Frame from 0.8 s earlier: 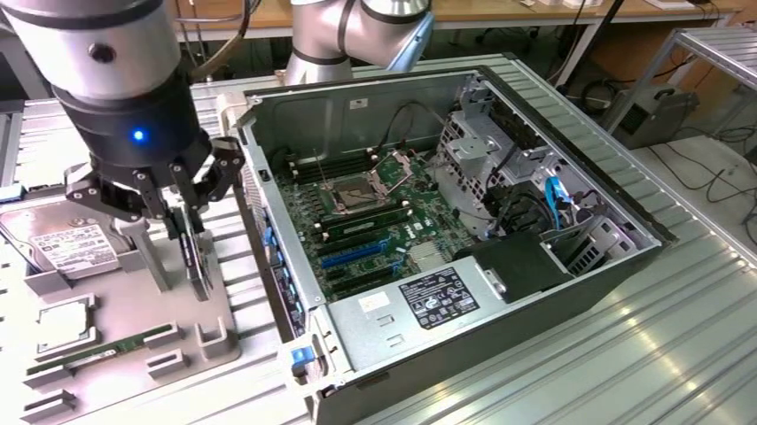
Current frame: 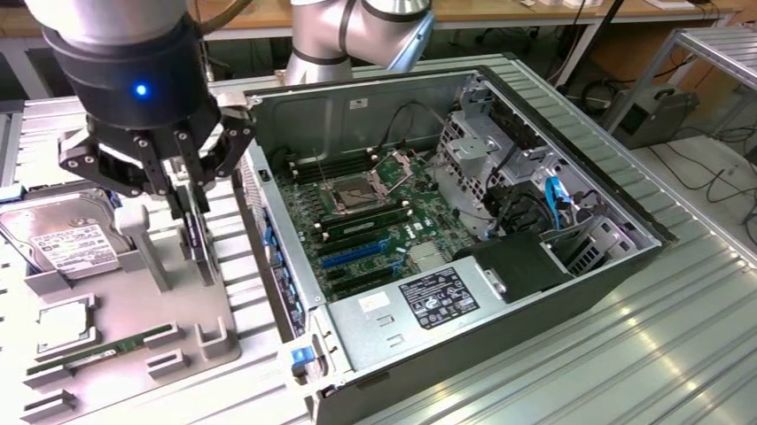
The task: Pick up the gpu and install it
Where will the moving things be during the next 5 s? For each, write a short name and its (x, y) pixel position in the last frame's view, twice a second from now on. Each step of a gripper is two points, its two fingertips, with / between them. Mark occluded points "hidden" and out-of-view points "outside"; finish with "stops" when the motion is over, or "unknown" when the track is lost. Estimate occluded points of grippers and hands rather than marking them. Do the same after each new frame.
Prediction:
graphics card with black fan: (195, 226) (209, 207) (224, 189) (245, 173) (273, 161) (310, 157) (345, 157) (368, 157) (383, 156) (405, 155) (409, 155)
gripper: (203, 205)/(183, 210) (212, 192)/(192, 197) (230, 173)/(209, 178) (249, 154)/(228, 158) (276, 141)/(255, 145) (313, 135)/(294, 139) (343, 138)/(326, 141) (372, 141)/(356, 143) (393, 140)/(379, 142) (414, 140)/(401, 142) (418, 142)/(405, 144)

